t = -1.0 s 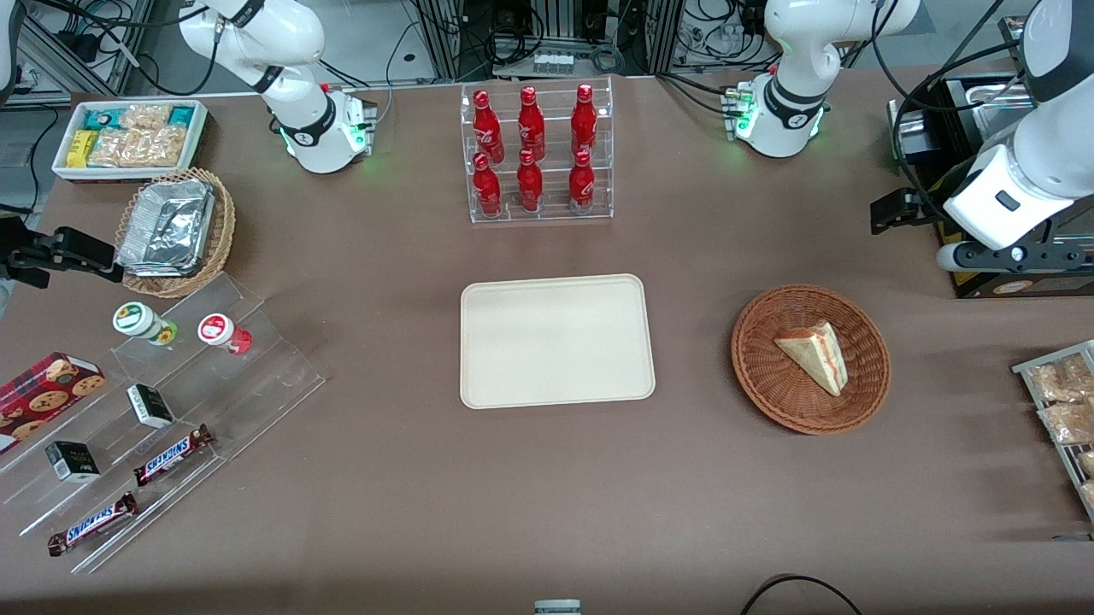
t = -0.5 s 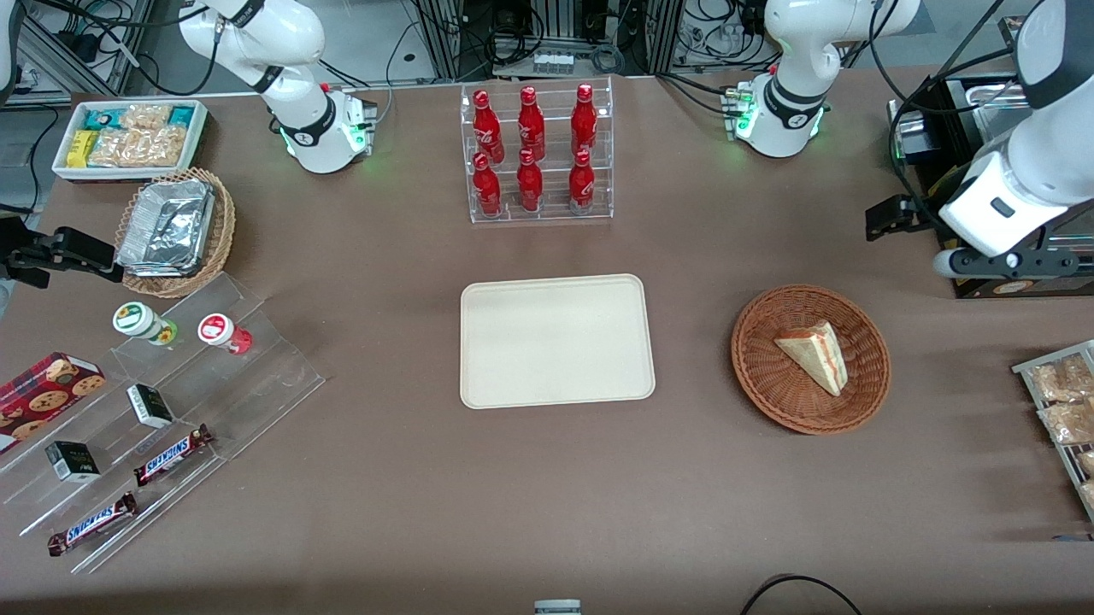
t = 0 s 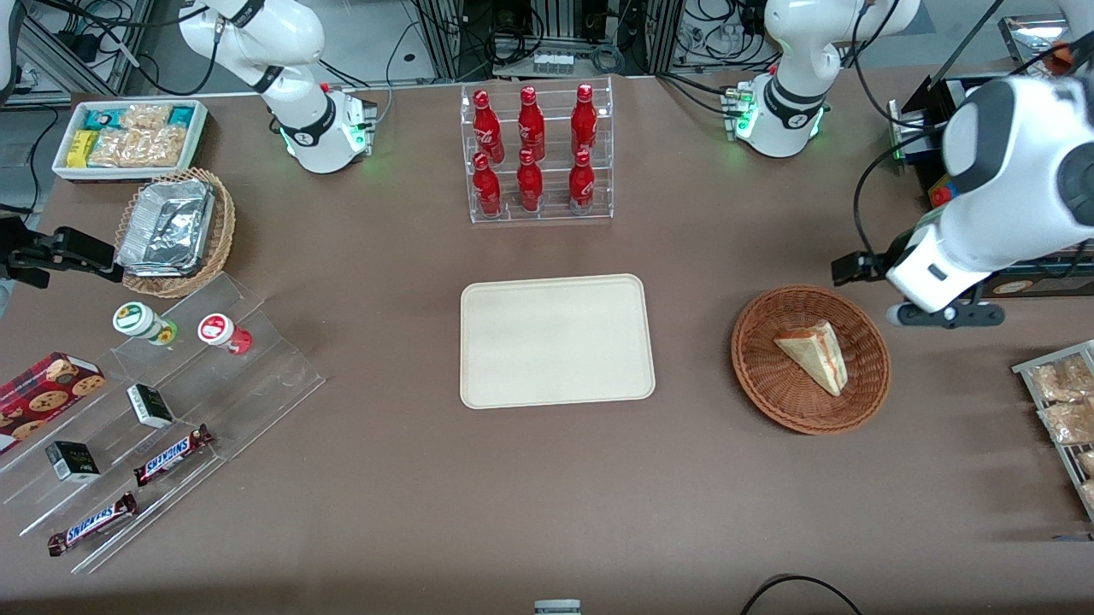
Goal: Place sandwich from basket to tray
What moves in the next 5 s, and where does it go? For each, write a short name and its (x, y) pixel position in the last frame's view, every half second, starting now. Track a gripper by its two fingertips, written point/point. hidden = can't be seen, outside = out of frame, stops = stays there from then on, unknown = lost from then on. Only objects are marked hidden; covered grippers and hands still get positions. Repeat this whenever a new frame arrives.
triangular sandwich: (815, 355) (815, 355) (815, 355) (815, 355) (815, 355) (815, 355) (815, 355) (810, 347) (771, 335) (687, 335) (610, 334)
gripper: (838, 281)/(895, 280) (818, 308)/(870, 306) (813, 331)/(857, 313) (814, 348)/(848, 317) (807, 352)/(840, 322) (800, 354)/(833, 324) (802, 348)/(820, 331) (812, 334)/(821, 326) (771, 316)/(778, 312) (678, 305)/(686, 302) (606, 308)/(614, 308)

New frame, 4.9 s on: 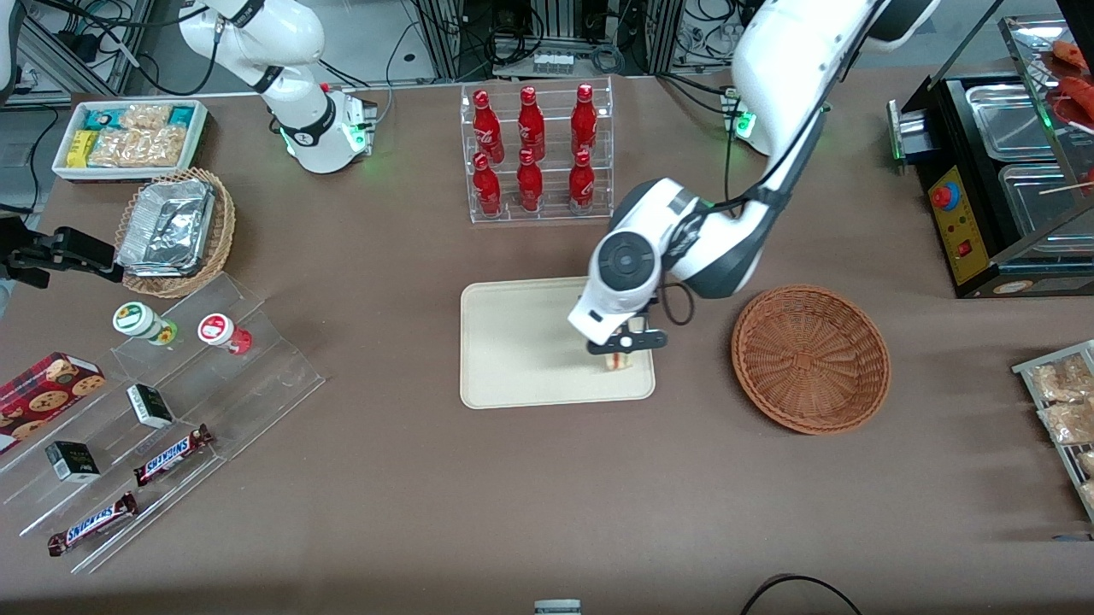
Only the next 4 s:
triangular sandwich: (615, 335) (577, 330) (564, 335) stops
gripper: (614, 309)/(622, 308) (575, 305)/(582, 304) (560, 312)/(567, 311) (558, 318)/(565, 316) (552, 321)/(572, 318) (541, 317)/(587, 308) (556, 302)/(607, 300) (660, 320)/(717, 325) (753, 304)/(814, 308)

